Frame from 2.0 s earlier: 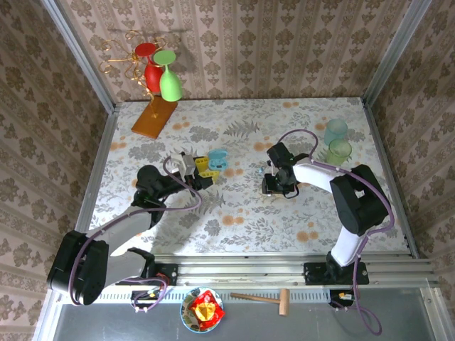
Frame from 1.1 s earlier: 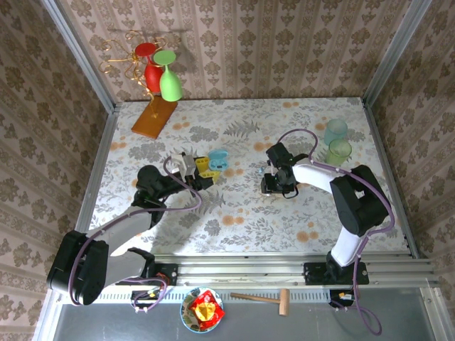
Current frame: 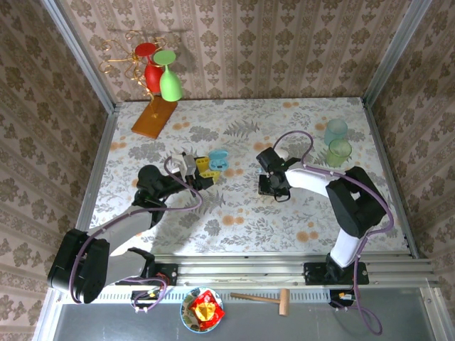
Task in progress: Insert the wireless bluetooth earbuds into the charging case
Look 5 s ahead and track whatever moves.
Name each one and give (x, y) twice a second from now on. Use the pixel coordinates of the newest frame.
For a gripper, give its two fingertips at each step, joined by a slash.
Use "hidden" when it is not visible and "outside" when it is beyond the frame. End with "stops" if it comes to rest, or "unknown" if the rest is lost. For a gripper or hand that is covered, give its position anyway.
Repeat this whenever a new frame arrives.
small blue earbud: hidden (267, 193) hidden hidden hidden hidden (255, 183) (248, 175) (229, 166) (224, 166) (221, 166)
robot's right gripper: (264, 191)/(271, 192) (266, 186)/(275, 186) (265, 190)/(271, 190) (264, 191)/(269, 190) (267, 185)/(270, 185) (255, 181)/(257, 182) (254, 179)/(255, 180) (247, 168)/(249, 169) (228, 161)/(229, 161) (222, 161)/(223, 161) (223, 161)/(224, 160)

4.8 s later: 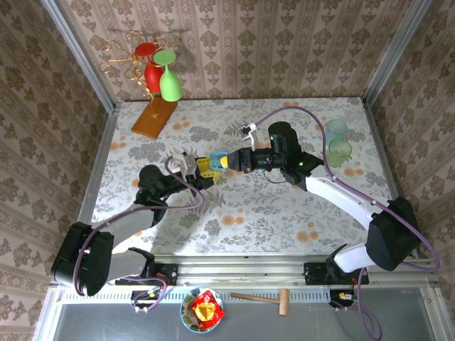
robot's right gripper: (222, 161)/(223, 161) (223, 160)/(225, 160) (222, 162)/(223, 162) (222, 162)/(226, 160) (224, 162)/(232, 159) (259, 153)/(271, 153) (253, 159)/(265, 160) (251, 163)/(265, 163) (253, 174)/(263, 175) (252, 167)/(263, 167) (252, 172)/(260, 173)

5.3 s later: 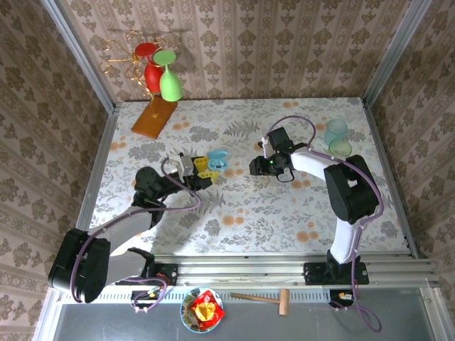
blue charging case: (217, 160) (217, 160) (217, 160) (217, 160) (216, 158) (215, 155) (214, 151) stops
robot's left gripper: (215, 163)/(218, 170) (215, 163)/(218, 171) (215, 163)/(218, 171) (215, 163)/(218, 171) (214, 161)/(217, 168) (211, 155)/(216, 161) stops
robot's right gripper: (252, 171)/(261, 171) (250, 161)/(259, 161) (253, 169)/(260, 168) (256, 170)/(258, 170) (264, 166)/(266, 166) (247, 150)/(250, 150) (215, 151)/(218, 150) (212, 152)/(215, 151) (210, 151)/(212, 149) (207, 150)/(211, 149) (209, 152)/(220, 148)

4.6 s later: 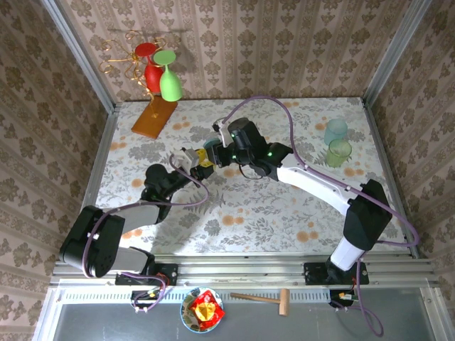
robot's left gripper: (211, 153)/(216, 158) (212, 152)/(217, 158) (212, 155)/(217, 162) (211, 156)/(215, 162) (210, 155)/(215, 162) (214, 157)/(219, 163) (214, 157)/(219, 164) (207, 155)/(223, 177) (210, 171)/(224, 193) (209, 172)/(223, 193) (156, 152)/(183, 160)
robot's right gripper: (208, 152)/(212, 150) (211, 152)/(222, 147) (207, 138)/(221, 134) (213, 155)/(227, 150) (213, 157)/(232, 153) (205, 157)/(224, 151) (210, 160)/(222, 156) (230, 154)/(243, 152) (254, 163)/(267, 162) (252, 166)/(272, 165) (278, 147)/(304, 146)

